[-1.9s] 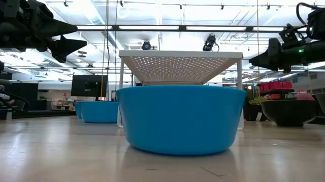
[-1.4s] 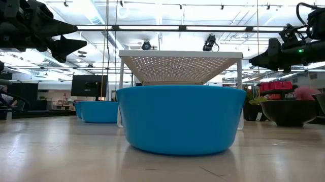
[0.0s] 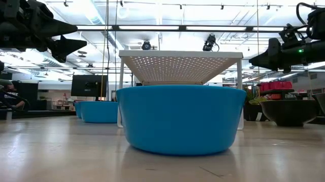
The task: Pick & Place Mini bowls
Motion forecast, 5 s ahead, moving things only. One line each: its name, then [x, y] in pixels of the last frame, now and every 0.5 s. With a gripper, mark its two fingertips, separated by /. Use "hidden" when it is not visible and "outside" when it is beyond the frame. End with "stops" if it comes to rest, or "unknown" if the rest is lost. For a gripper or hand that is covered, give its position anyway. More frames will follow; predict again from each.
robot's right gripper: [249, 62]/[251, 64] [249, 62]/[251, 64] [249, 62]/[251, 64] [249, 62]/[251, 64] [249, 56]/[251, 58] [249, 50]/[253, 54] [245, 46]/[252, 52] [248, 38]/[254, 44] [266, 36]/[269, 42] [291, 22]/[282, 31] [307, 15]/[290, 27]

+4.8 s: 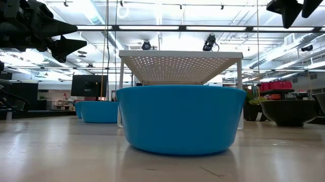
black mini bowl: [289, 113] [289, 113] [289, 113] [289, 113] [289, 113] [289, 113] [289, 113] [287, 103] [278, 79] [260, 41] [252, 27]
robot's right gripper: [305, 17]/[288, 27] [309, 22]/[292, 32] [312, 47]/[294, 56] outside/[306, 80] outside/[306, 96] [319, 104]/[298, 102] [321, 114]/[301, 111] [308, 108]/[308, 108] [299, 66]/[299, 66] [281, 31]/[281, 31] [270, 21]/[270, 21]

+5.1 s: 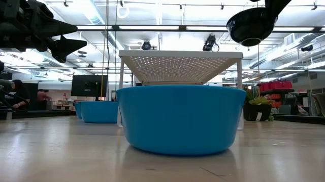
black mini bowl: [251, 27] [226, 36] [196, 42] [178, 47] [178, 49] hidden hidden hidden hidden hidden hidden
robot's right gripper: [270, 21]/[270, 21] [241, 34]/[241, 34] [205, 42]/[205, 42] [190, 48]/[190, 48] [193, 53]/[193, 53] [188, 62]/[188, 62] [187, 63]/[187, 63] [187, 65]/[186, 65] [190, 64]/[183, 63] [193, 53]/[184, 51] [205, 45]/[201, 47]

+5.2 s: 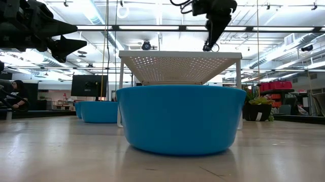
robot's right gripper: [212, 45]/[211, 48] [224, 41]/[227, 47] [250, 41]/[255, 46] [285, 43]/[293, 48] [319, 38]/outside outside outside outside outside outside outside

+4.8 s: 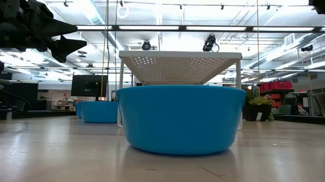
black mini bowl: [322, 105] [322, 105] [322, 105] [323, 105] [323, 105] [324, 105] hidden hidden [323, 28] [315, 14] [298, 10]
robot's right gripper: outside outside outside outside outside outside outside outside outside outside [307, 7]/[307, 7]

